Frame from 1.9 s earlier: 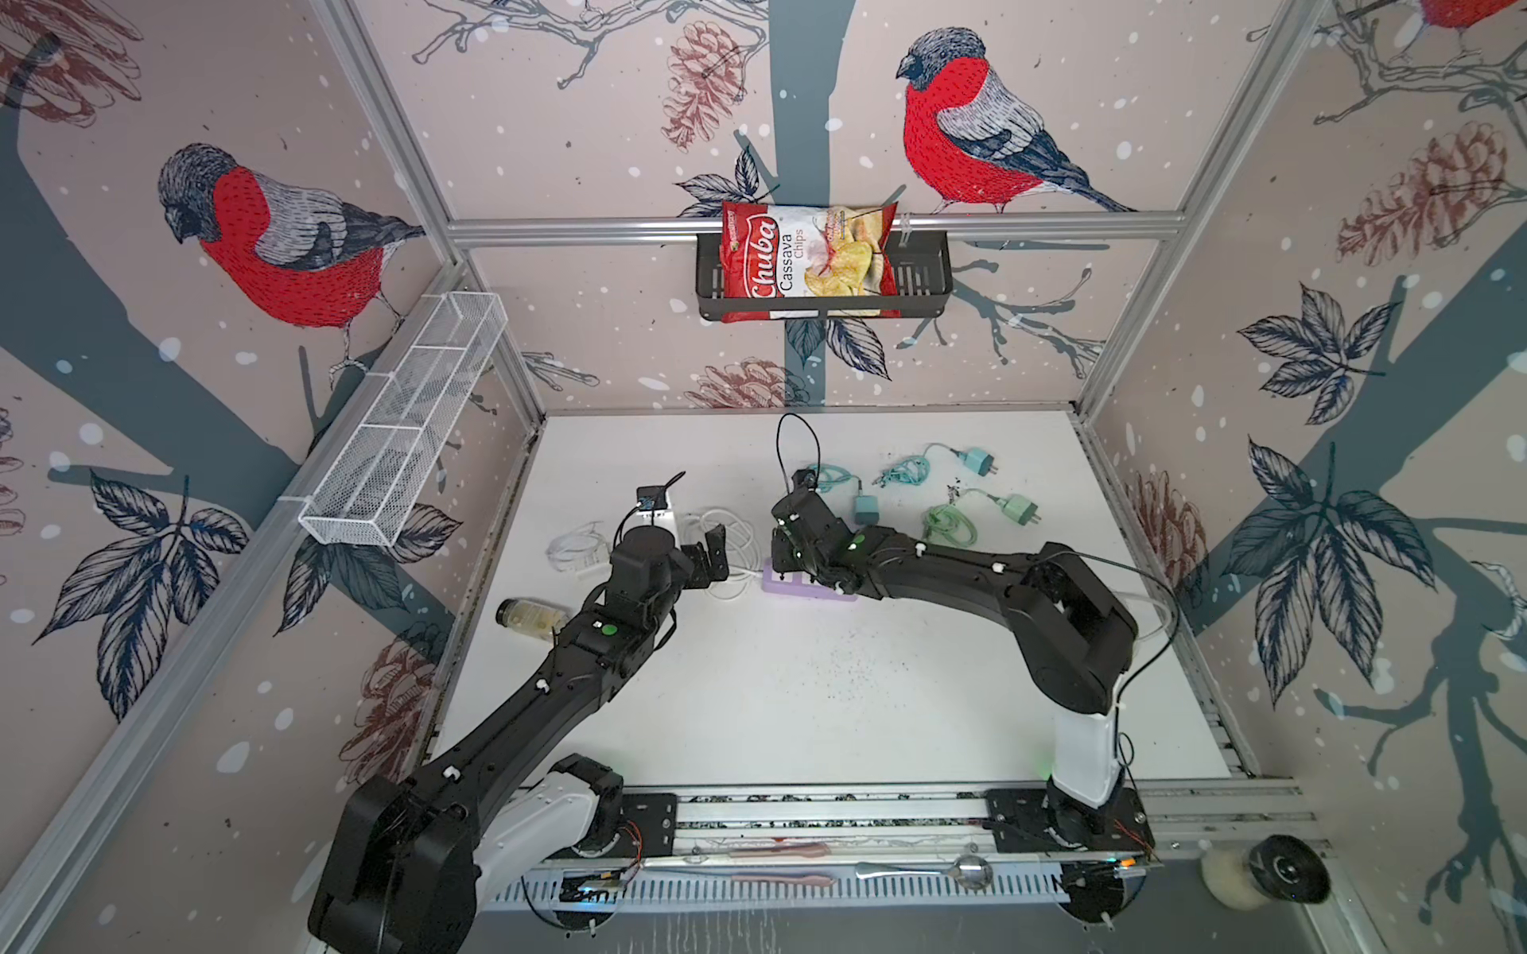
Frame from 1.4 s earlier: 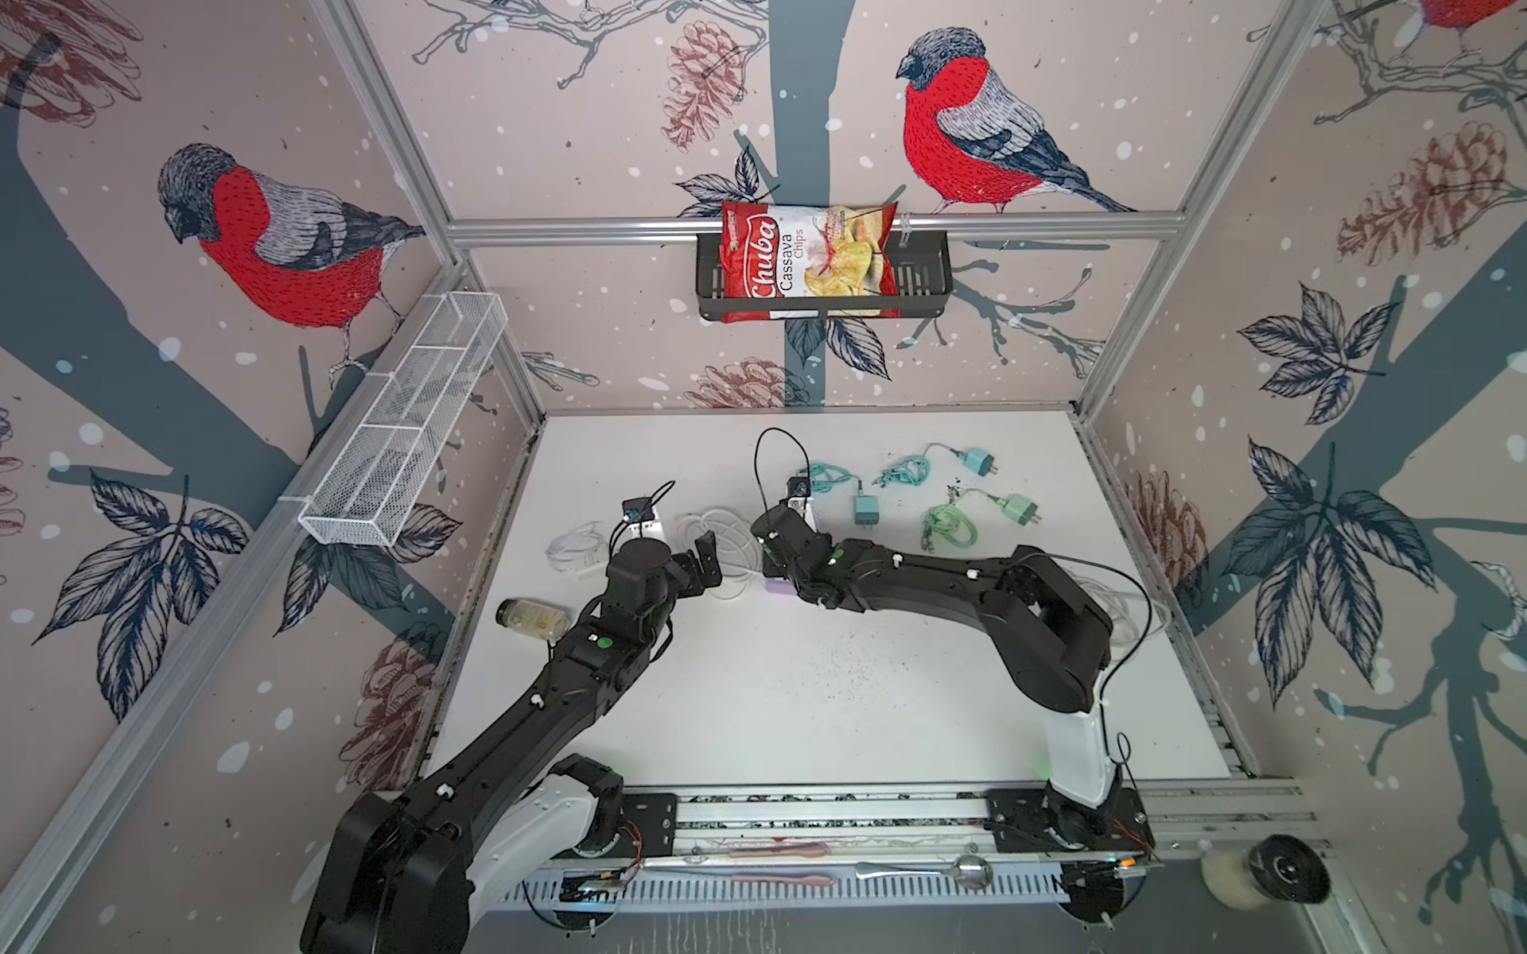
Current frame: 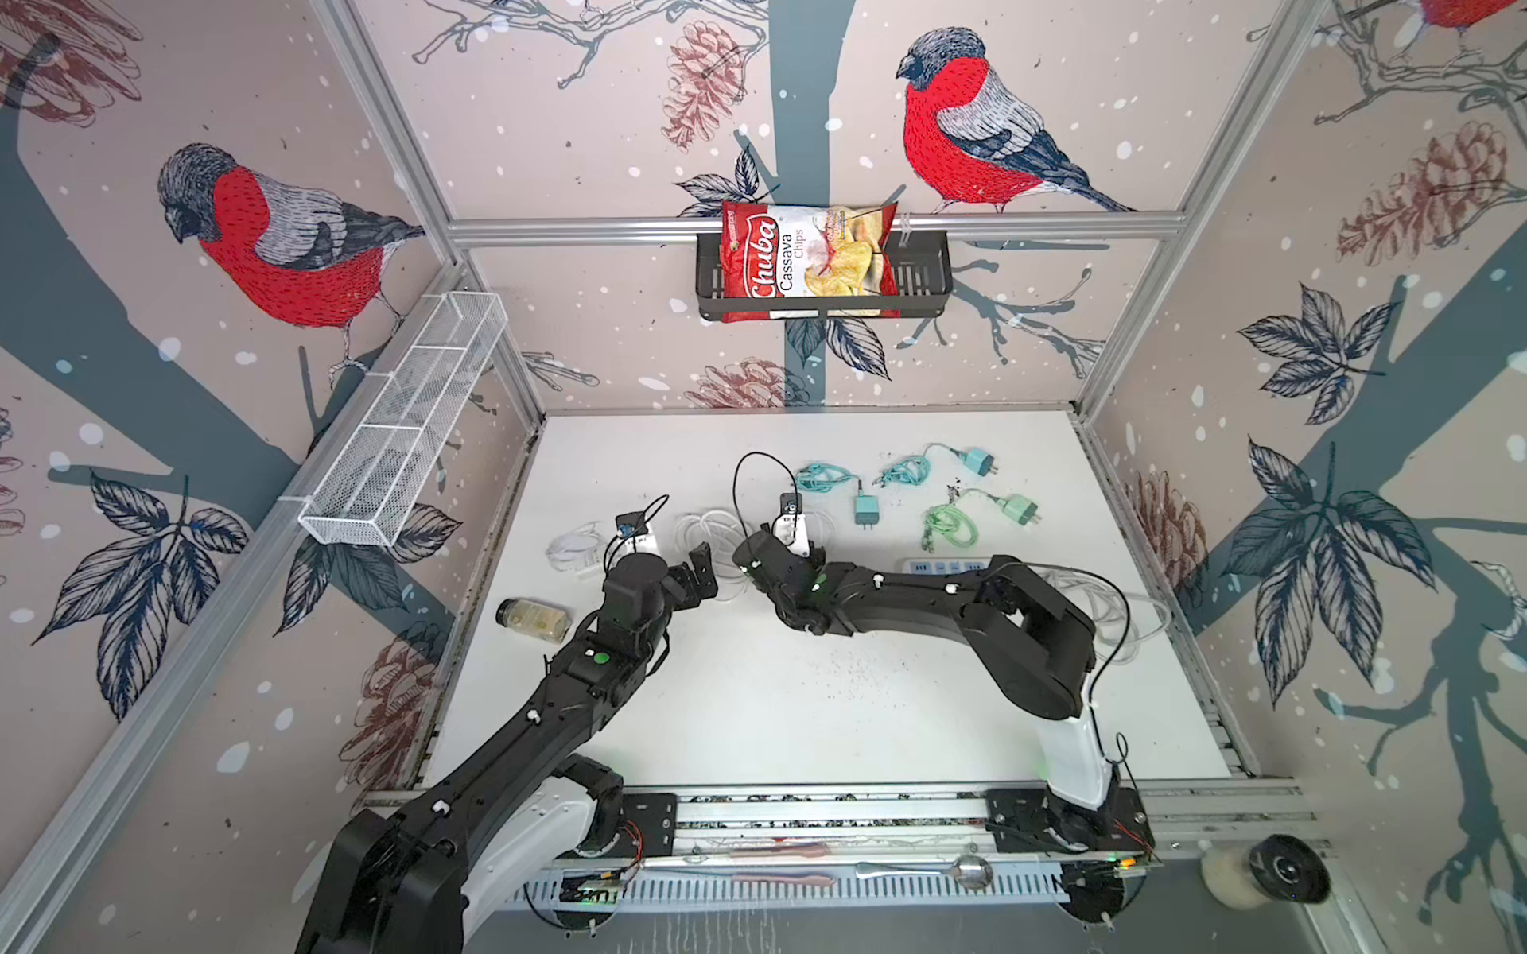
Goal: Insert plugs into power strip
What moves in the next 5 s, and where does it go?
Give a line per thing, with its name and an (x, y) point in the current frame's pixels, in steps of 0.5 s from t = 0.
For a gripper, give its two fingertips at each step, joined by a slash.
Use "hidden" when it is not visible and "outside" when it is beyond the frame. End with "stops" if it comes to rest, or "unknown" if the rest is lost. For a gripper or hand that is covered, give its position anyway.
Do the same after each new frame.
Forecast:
purple power strip: hidden (806, 594) (806, 599) (806, 599) (792, 592) (775, 582) (763, 570) stops
robot's left gripper: (649, 558)/(706, 547) (637, 561)/(695, 547) (609, 565)/(667, 542) (591, 575)/(648, 545) (584, 579)/(641, 547) (574, 580)/(631, 546) (565, 585)/(621, 548) (562, 594)/(618, 556) (560, 597)/(616, 559) (544, 596)/(597, 554) (533, 584)/(577, 544)
robot's right gripper: (776, 542)/(793, 542) (770, 549)/(787, 549) (768, 571)/(785, 573) (766, 576)/(783, 578) (765, 567)/(781, 570) (739, 557)/(755, 559) (728, 546)/(744, 547) (710, 557)/(744, 557) (722, 562)/(761, 560) (734, 541)/(776, 541) (797, 492)/(834, 495)

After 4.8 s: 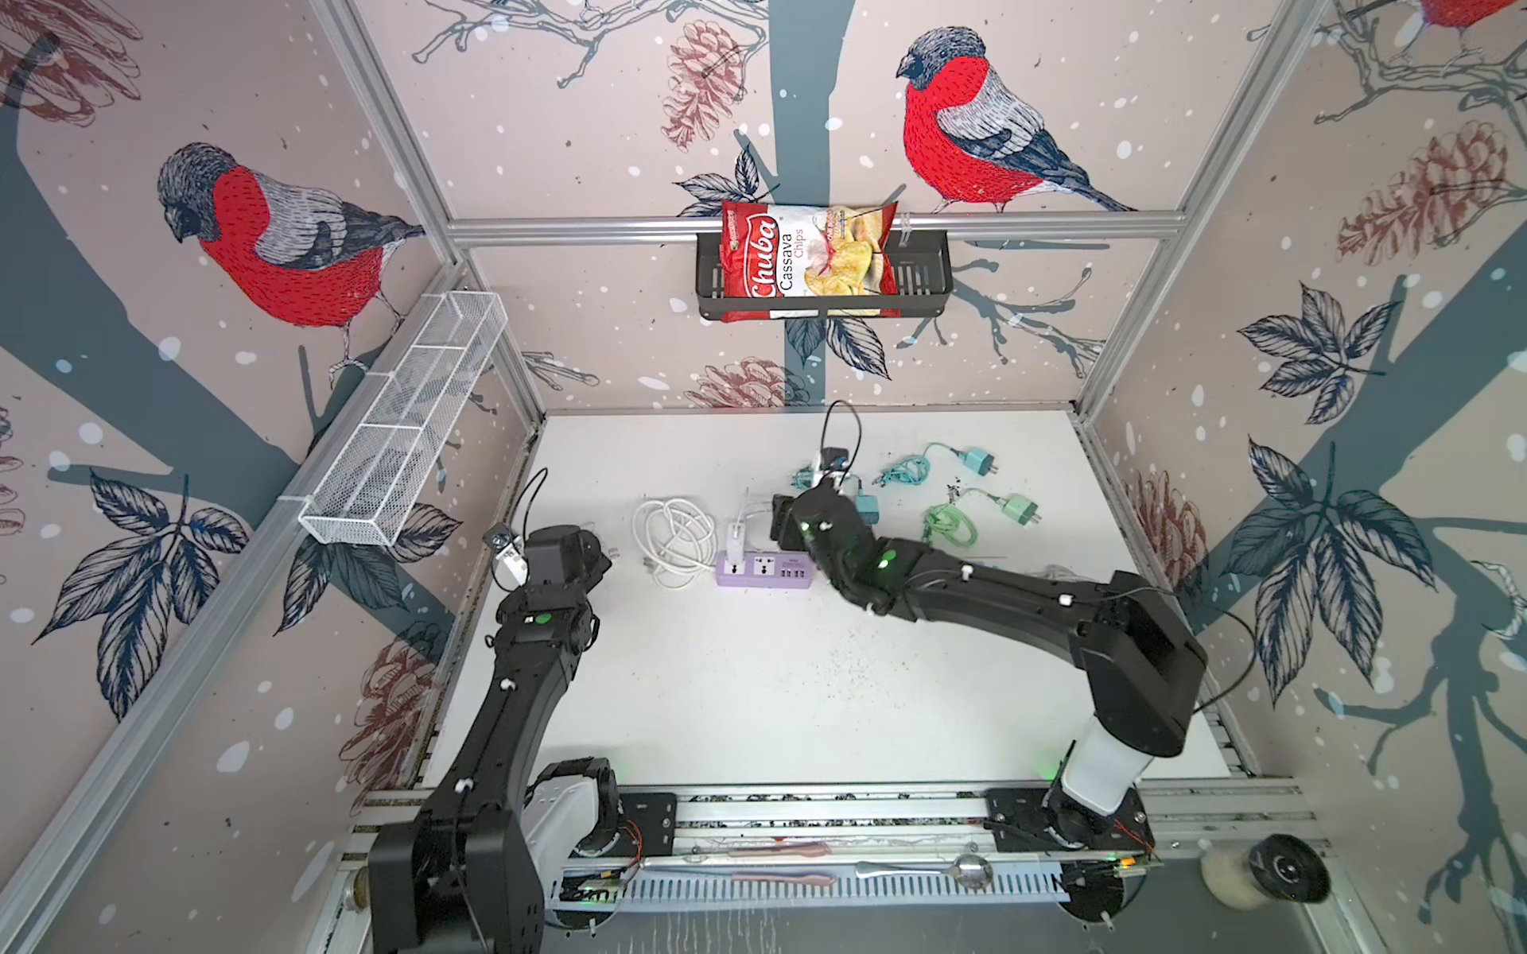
white charger plug: hidden hidden hidden hidden hidden hidden hidden hidden hidden (729, 465) (778, 497)
robot's left gripper: (527, 592)/(575, 547) (569, 565)/(604, 538) (593, 586)/(623, 557) (593, 574)/(618, 541) (589, 573)/(611, 541) (581, 564)/(604, 533) (585, 548)/(599, 531) (605, 523)/(625, 507) (628, 472)/(653, 461) (722, 465)/(748, 469) (770, 490)/(795, 503)
robot's right gripper: (774, 499)/(814, 502) (817, 504)/(851, 504) (815, 514)/(847, 512) (824, 513)/(854, 511) (835, 514)/(865, 512) (834, 515)/(864, 512) (838, 514)/(866, 512) (844, 504)/(872, 503) (840, 486)/(864, 487) (824, 451)/(842, 446) (802, 457)/(819, 448)

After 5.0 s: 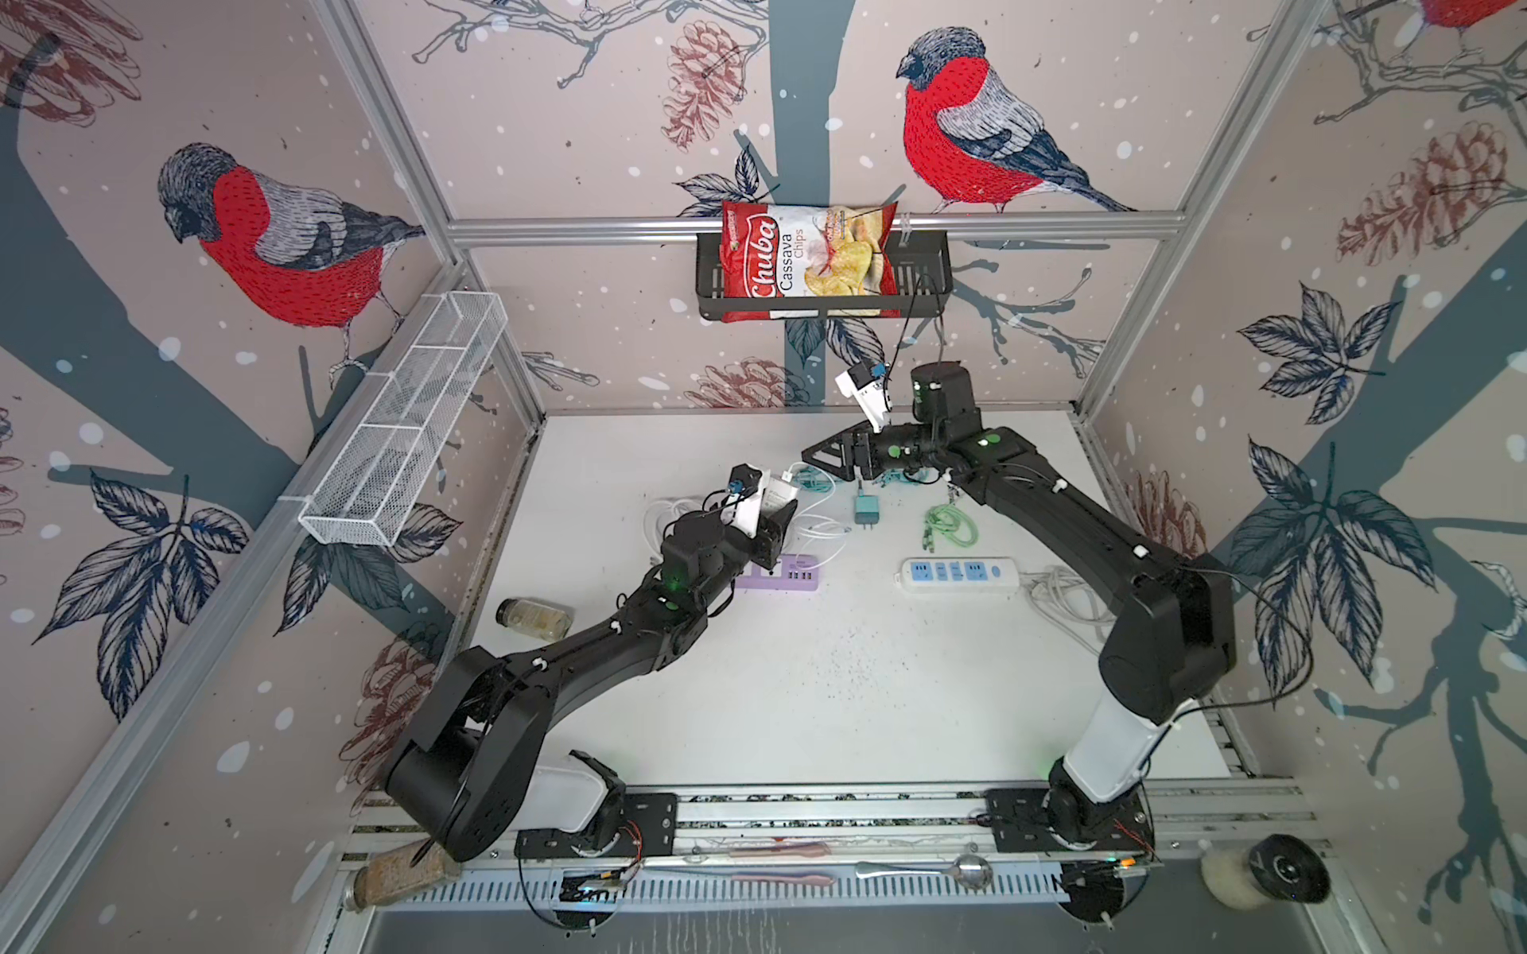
white charger plug: (778, 496) (783, 506) (783, 507) (784, 506) (799, 487) (806, 492) (806, 518) (795, 540) (783, 547) (773, 549) (778, 537)
robot's left gripper: (770, 490)/(795, 502) (775, 493)/(800, 508) (771, 493)/(796, 508) (774, 493)/(798, 508) (763, 482)/(796, 498) (718, 483)/(759, 493) (669, 500)/(715, 501) (647, 516)/(693, 513) (643, 522)/(690, 518) stops
robot's right gripper: (804, 455)/(821, 447) (778, 483)/(796, 472) (774, 498)/(789, 487) (779, 501)/(785, 496) (802, 469)/(811, 465) (803, 485)/(814, 481) (797, 525)/(808, 518) (795, 550)/(806, 541) (777, 557)/(785, 546) (766, 552)/(772, 541) (772, 542)/(778, 530)

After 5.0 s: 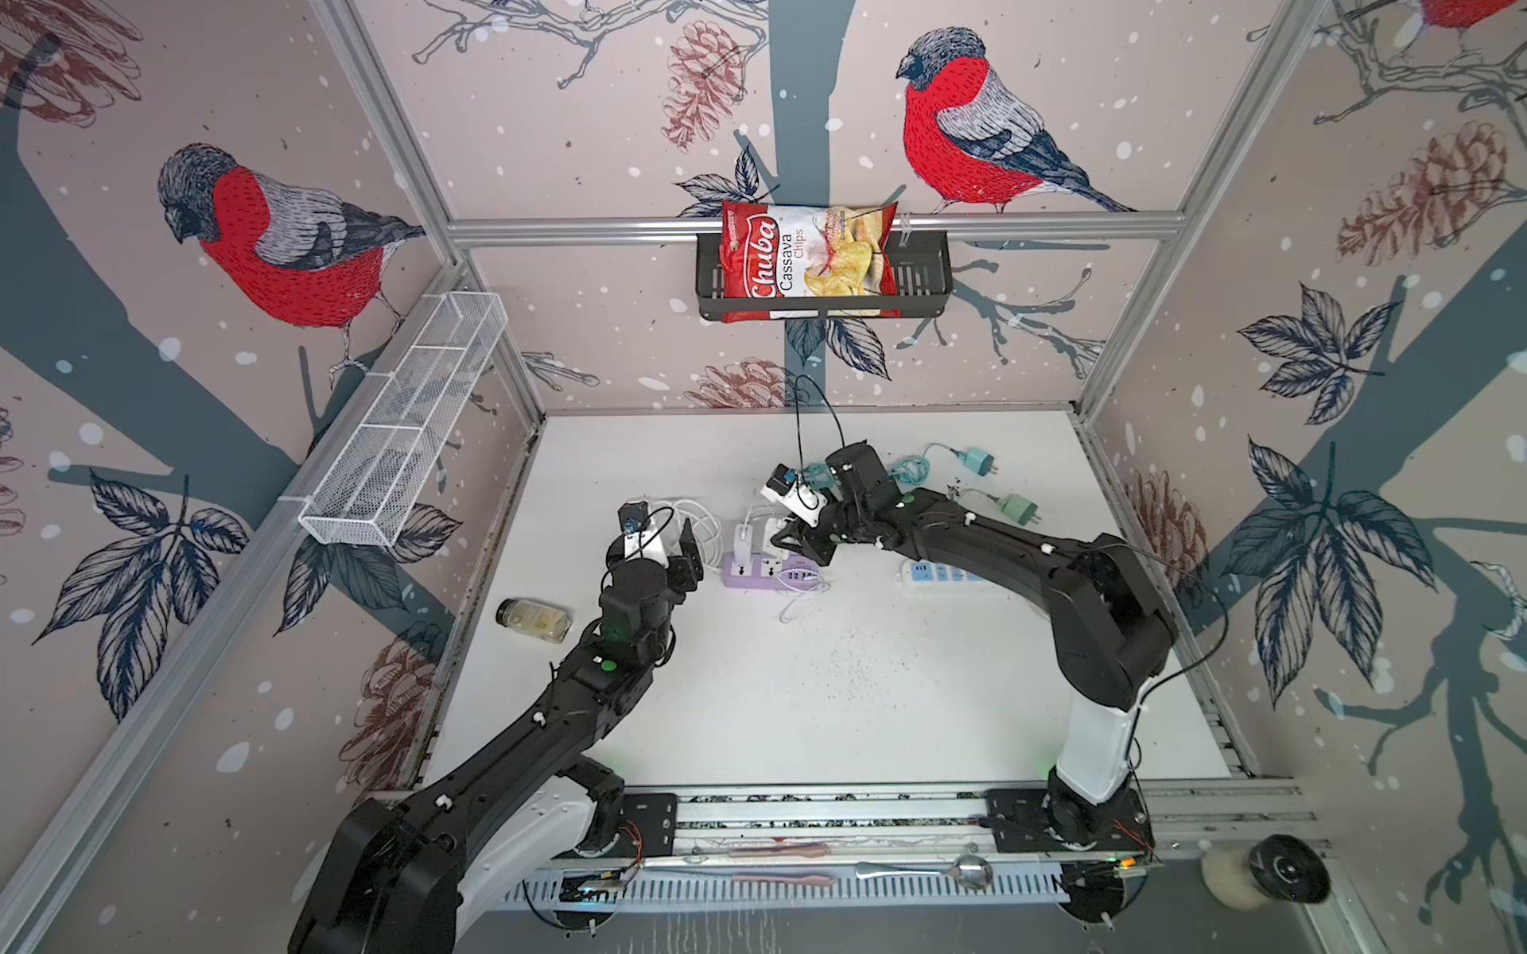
robot's left gripper: (640, 527)/(687, 522) (691, 536)/(731, 535) (748, 550)/(781, 553) (768, 559)/(786, 561) (795, 572)/(797, 572) (814, 572)/(823, 575) (799, 567)/(827, 578) (750, 559)/(790, 572) (713, 555)/(757, 563) (692, 558)/(738, 563) (689, 560)/(735, 565)

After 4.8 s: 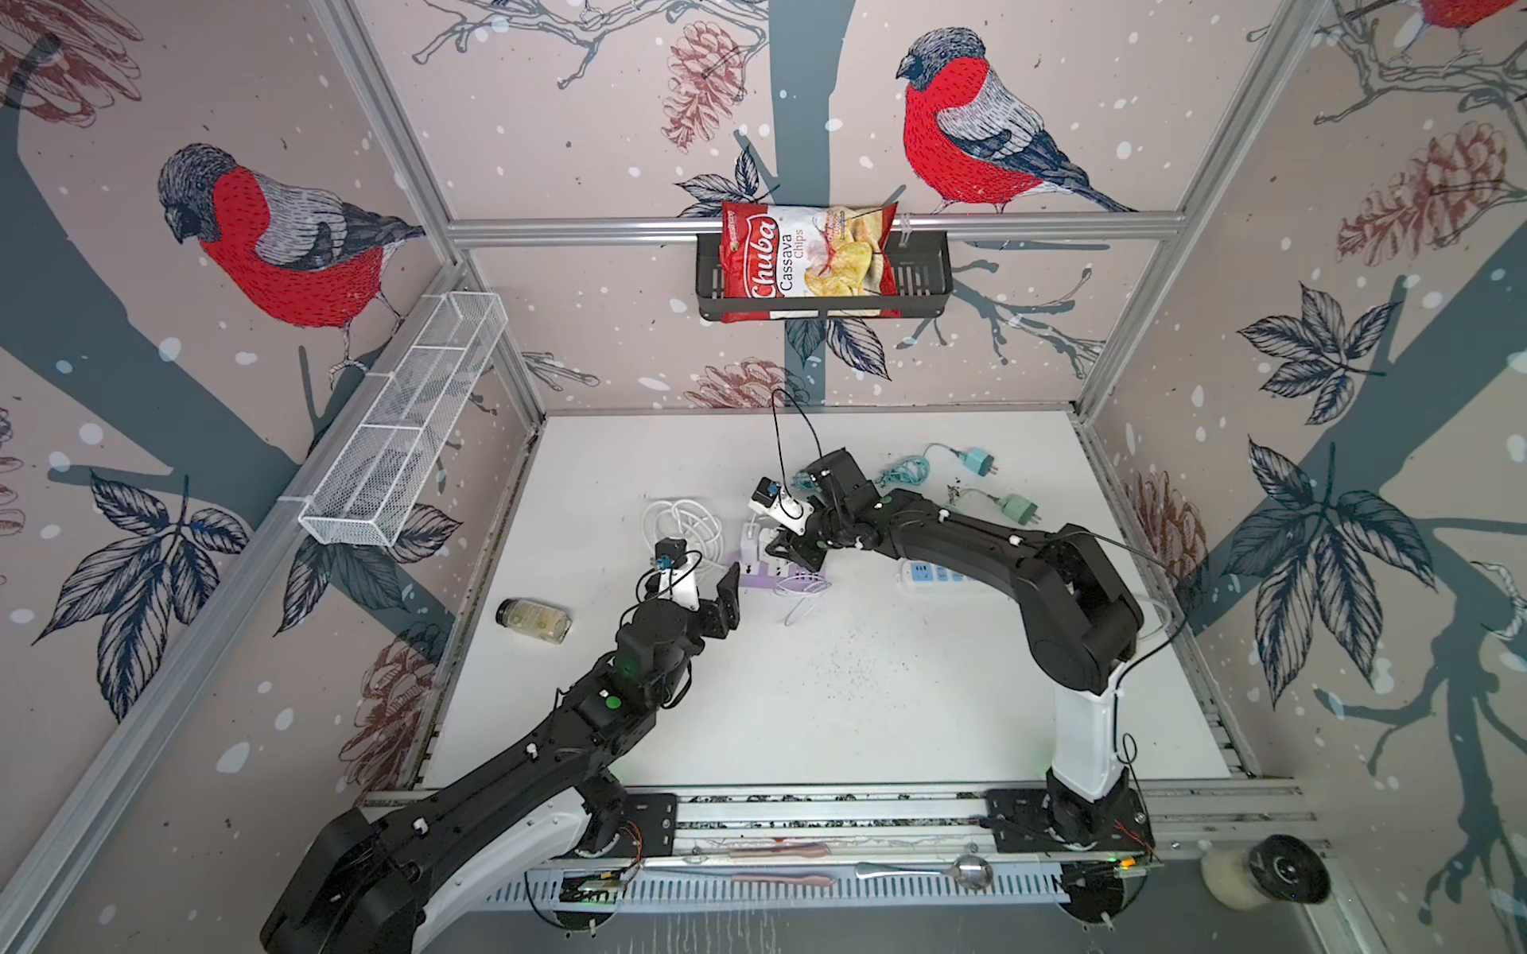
purple power strip: (778, 572) (778, 572) (778, 572) (778, 572) (778, 572) (778, 572) (775, 575) (775, 577) (771, 599) (743, 591) (713, 576)
white charger plug: (749, 549) (749, 549) (749, 549) (749, 549) (749, 549) (749, 549) (749, 549) (749, 551) (747, 568) (722, 558) (694, 542)
white charger plug: (775, 546) (776, 546) (778, 546) (778, 548) (778, 551) (777, 551) (775, 553) (775, 556) (771, 575) (743, 567) (713, 553)
robot's left gripper: (690, 560)/(736, 565) (688, 561)/(734, 566) (688, 562)/(734, 567) (688, 562)/(734, 567) (687, 563)/(733, 567) (686, 563)/(732, 567) (674, 560)/(720, 563) (672, 560)/(719, 562) (669, 562)/(716, 563) (666, 559)/(714, 559) (620, 557)/(672, 546)
robot's right gripper: (768, 550)/(774, 538) (771, 549)/(776, 537) (776, 549)/(782, 537) (771, 554)/(776, 542) (780, 555)/(785, 542) (773, 556)/(778, 544) (774, 560)/(779, 547) (773, 564)/(778, 551) (770, 587)/(775, 574) (753, 596)/(760, 583) (707, 558)/(716, 547)

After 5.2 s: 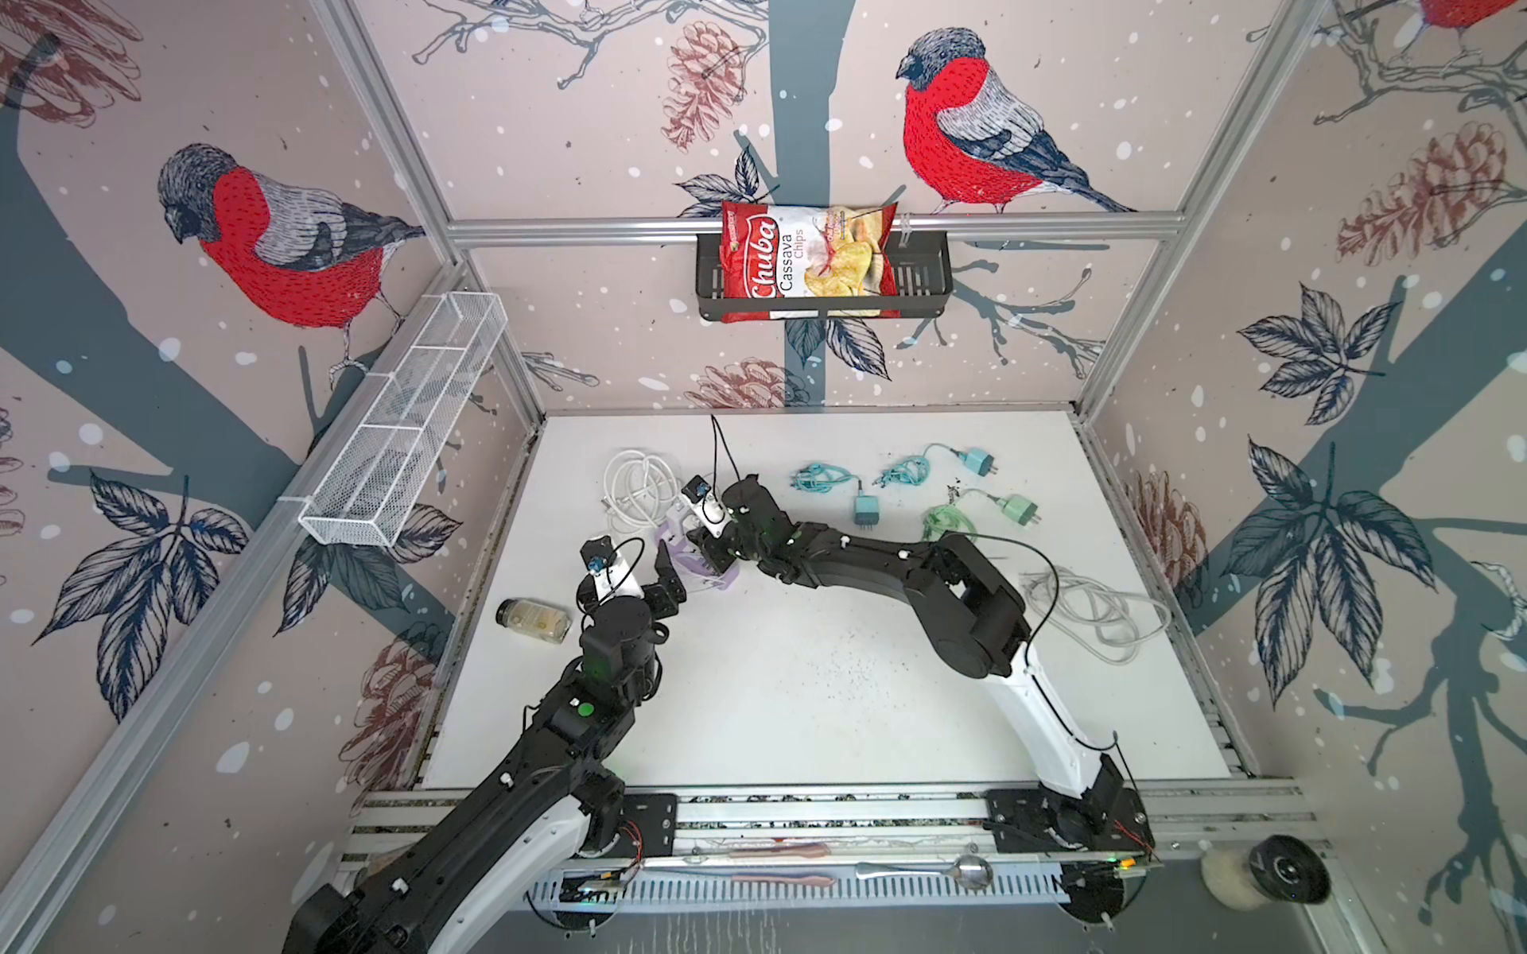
white and blue power strip: hidden hidden (959, 572) (957, 572) (954, 572) (952, 572) (897, 600) (849, 613) (830, 617) stops
robot's left gripper: (610, 557)/(661, 543) (607, 561)/(664, 545) (635, 547)/(697, 538) (682, 537)/(741, 537) (703, 541)/(760, 545) (705, 537)/(763, 541) (699, 537)/(757, 541) (688, 541)/(747, 544) (683, 539)/(742, 539) (749, 506)/(803, 512) (824, 499)/(874, 507)
robot's right gripper: (691, 538)/(700, 528) (704, 553)/(723, 535) (743, 505)/(768, 490) (942, 504)/(977, 515) (1014, 537)/(1047, 560) (986, 555)/(1018, 576) (934, 575)/(966, 594) (872, 586)/(903, 607) (871, 591)/(910, 617) (895, 549)/(941, 579) (948, 500)/(993, 530)

